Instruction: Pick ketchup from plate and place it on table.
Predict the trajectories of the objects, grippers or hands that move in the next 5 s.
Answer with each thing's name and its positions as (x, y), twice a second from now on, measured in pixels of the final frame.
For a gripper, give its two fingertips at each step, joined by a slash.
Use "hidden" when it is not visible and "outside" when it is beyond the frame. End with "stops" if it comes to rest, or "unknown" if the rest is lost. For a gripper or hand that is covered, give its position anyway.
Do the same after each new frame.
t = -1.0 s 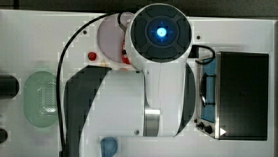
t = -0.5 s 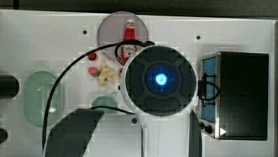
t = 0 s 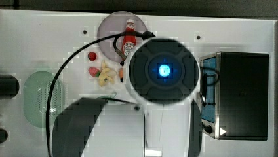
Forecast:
red ketchup bottle: (129, 44) (129, 44) hidden hidden (129, 44) (128, 43) (127, 42) (128, 41) (129, 41) (136, 32) (149, 62)
gripper: (158, 92)/(134, 71) (154, 81)/(132, 67) (146, 69)/(126, 60) (143, 58)/(123, 54) (143, 52)/(124, 49) (141, 55)/(124, 53) (138, 54)/(122, 52) (136, 52)/(124, 51) (140, 54)/(126, 53) (147, 47)/(129, 44) (156, 84)/(140, 79)

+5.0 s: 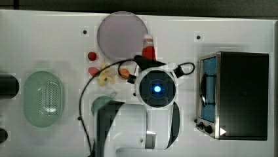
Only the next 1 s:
red ketchup bottle: (150, 65) (147, 79) (146, 85)
gripper: (157, 86)/(141, 81) (155, 105)/(142, 99) (155, 98)/(139, 91)

